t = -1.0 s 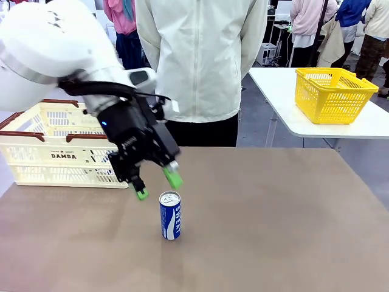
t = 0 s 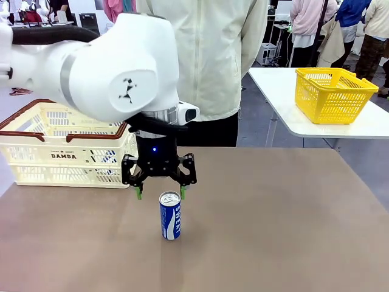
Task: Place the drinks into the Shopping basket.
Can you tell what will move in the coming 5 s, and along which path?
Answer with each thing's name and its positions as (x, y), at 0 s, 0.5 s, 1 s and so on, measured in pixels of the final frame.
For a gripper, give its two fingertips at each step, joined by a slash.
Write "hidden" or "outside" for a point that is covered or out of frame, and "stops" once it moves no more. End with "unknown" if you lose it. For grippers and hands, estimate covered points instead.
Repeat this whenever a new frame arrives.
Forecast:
blue and white drink can: (170, 215) (170, 215) (170, 215) (170, 215) (170, 216) (171, 216) (168, 200) (160, 130) (160, 134) (135, 125) (102, 108)
robot's left gripper: (182, 197)/(143, 197) (188, 198)/(152, 197) (193, 214)/(159, 213) (191, 216)/(158, 215) (189, 214)/(156, 213) (182, 213)/(162, 213) (182, 208)/(162, 208) (172, 126)/(150, 125) (172, 133)/(151, 132) (162, 132)/(142, 132) (94, 84)/(77, 91)

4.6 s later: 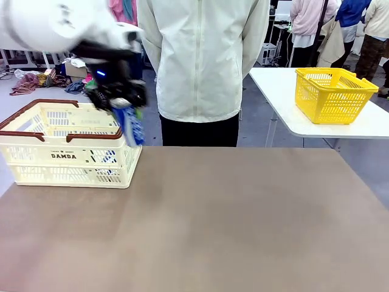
blue and white drink can: (128, 122) (95, 105) (64, 94) (53, 119) (51, 140) (53, 148) (59, 155) (68, 165) stops
robot's left gripper: (144, 122)/(124, 123) (91, 80)/(75, 87) (72, 87)/(57, 95) (58, 115)/(41, 118) (62, 139)/(44, 139) (61, 145)/(43, 145) (66, 146)/(47, 148) (69, 136)/(41, 139) (72, 114)/(44, 122) (58, 63)/(46, 96) (1, 85)/(17, 128)

